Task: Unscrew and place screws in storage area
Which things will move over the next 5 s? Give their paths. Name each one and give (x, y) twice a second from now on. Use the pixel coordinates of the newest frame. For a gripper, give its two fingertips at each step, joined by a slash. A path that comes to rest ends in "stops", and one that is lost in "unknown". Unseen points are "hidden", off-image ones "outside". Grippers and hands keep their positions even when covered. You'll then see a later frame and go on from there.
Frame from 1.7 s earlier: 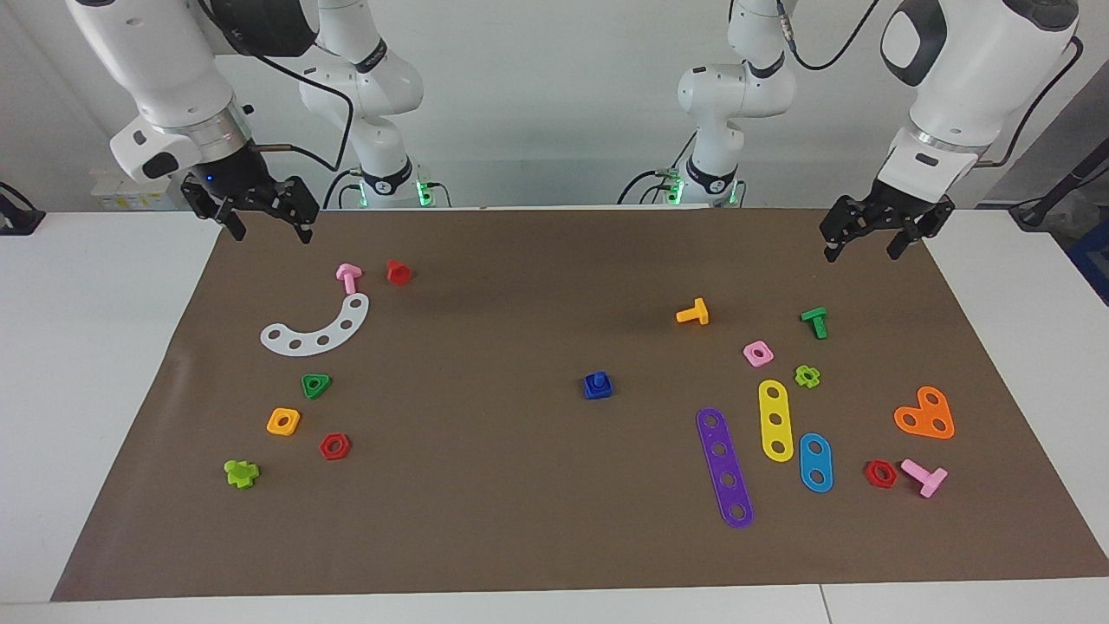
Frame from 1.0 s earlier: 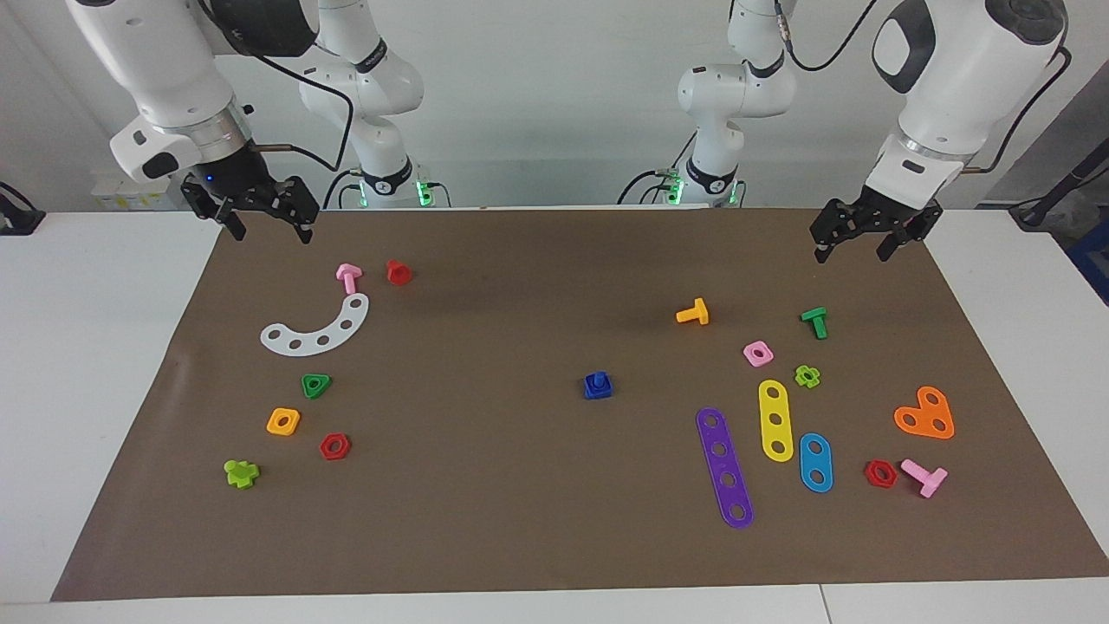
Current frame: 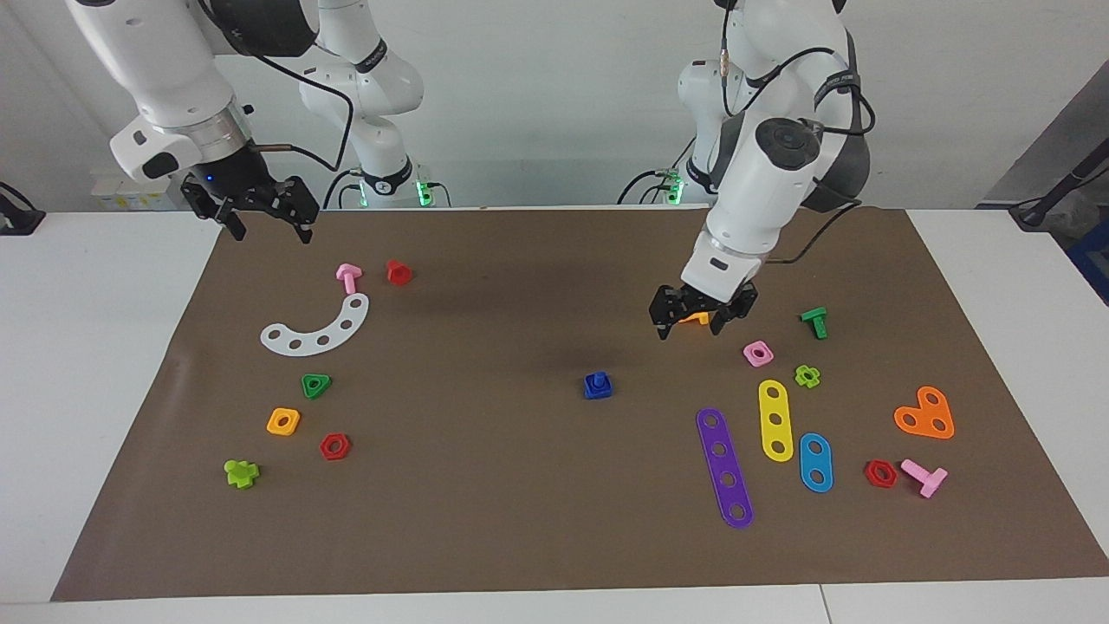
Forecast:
blue square nut: (598, 381) (598, 381) (598, 381) (598, 381) (598, 381) (598, 380) (598, 378) (606, 377) (656, 387) (705, 388) (708, 376)
robot's left gripper: (664, 336)/(712, 331) (597, 374)/(640, 368) (583, 385)/(623, 380) (584, 389)/(619, 384) (584, 389)/(616, 385) (588, 389)/(611, 387) (588, 389)/(611, 386) (589, 379)/(613, 376) (648, 392)/(672, 386) (711, 390)/(734, 387) (698, 376)/(719, 374)
robot's right gripper: (243, 235)/(304, 238) (243, 235)/(304, 238) (243, 235)/(304, 238) (243, 235)/(304, 238) (243, 235)/(304, 238) (243, 235)/(304, 238) (243, 235)/(304, 238) (243, 235)/(304, 238) (243, 235)/(304, 238) (241, 235)/(302, 238) (269, 257)/(332, 257)

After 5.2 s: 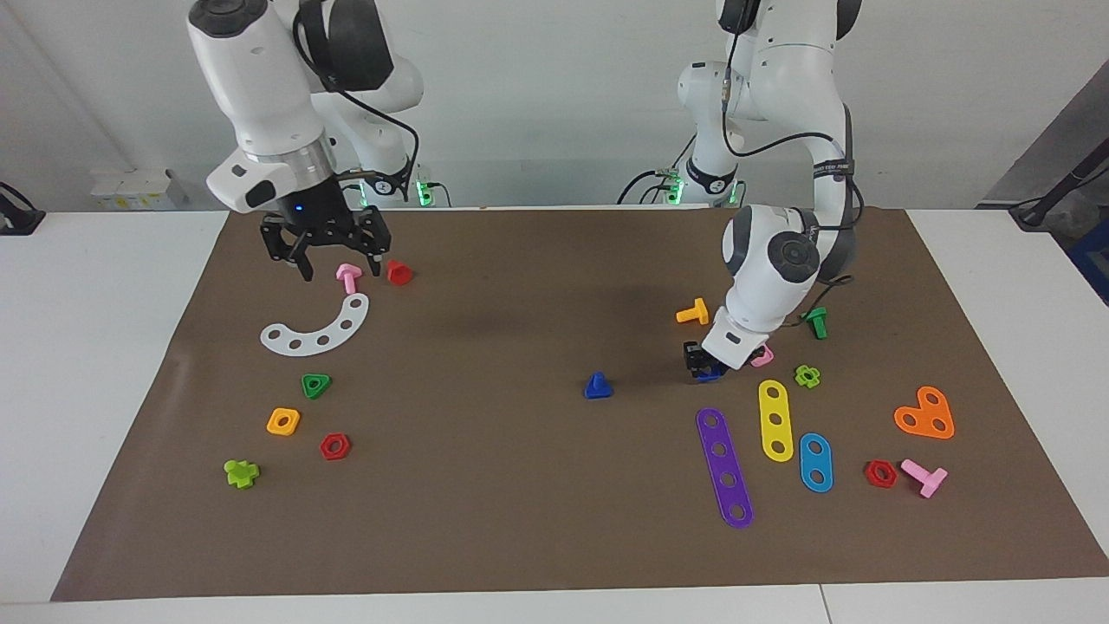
blue triangular-head screw: (598, 387) (598, 387) (598, 387) (598, 387) (598, 387) (598, 387) (582, 392) (422, 388) (338, 387) (352, 387) (355, 387)
robot's left gripper: (696, 373)/(719, 371) (692, 373)/(738, 369) (787, 342)/(835, 337) (832, 285)/(883, 280) (836, 250)/(894, 245) (832, 250)/(890, 243) (840, 248)/(899, 241) (855, 246)/(913, 241) stops
robot's right gripper: (308, 276)/(371, 272) (452, 350)/(507, 349) (566, 384)/(617, 383) (586, 387)/(626, 384) (587, 386)/(614, 383) (589, 385)/(605, 384) (589, 387)/(598, 386) (414, 383)/(425, 382) (331, 383)/(341, 382) (346, 383)/(356, 382) (327, 383)/(358, 380)

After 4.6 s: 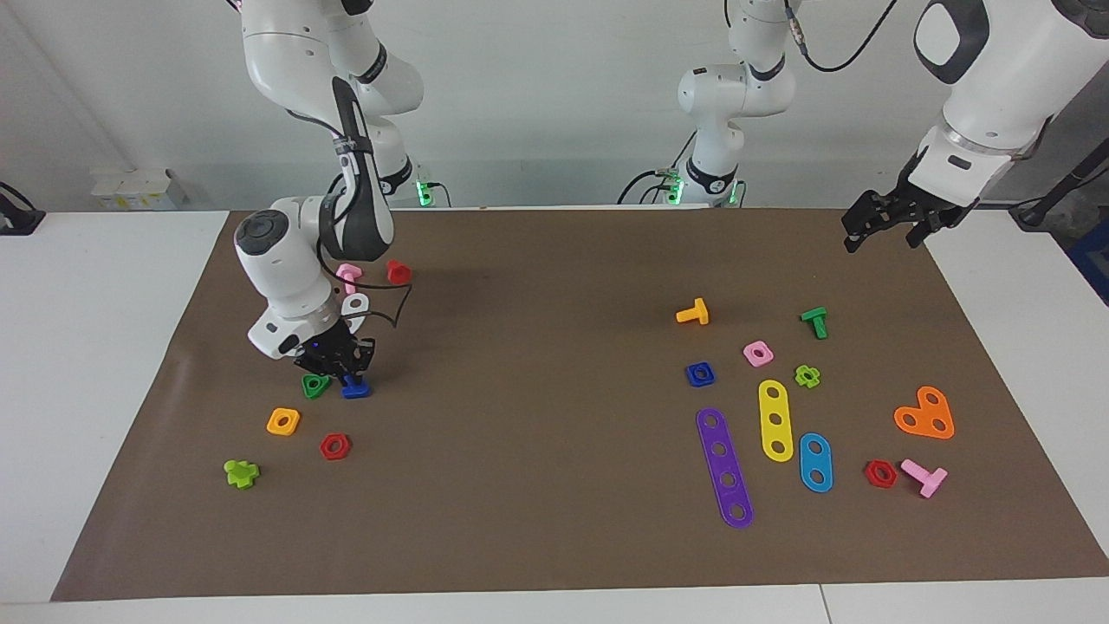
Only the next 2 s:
robot's right gripper: (346, 383)/(357, 382) (312, 374)/(353, 371) (233, 268)/(289, 271) (230, 236)/(289, 239) (241, 239)/(300, 242)

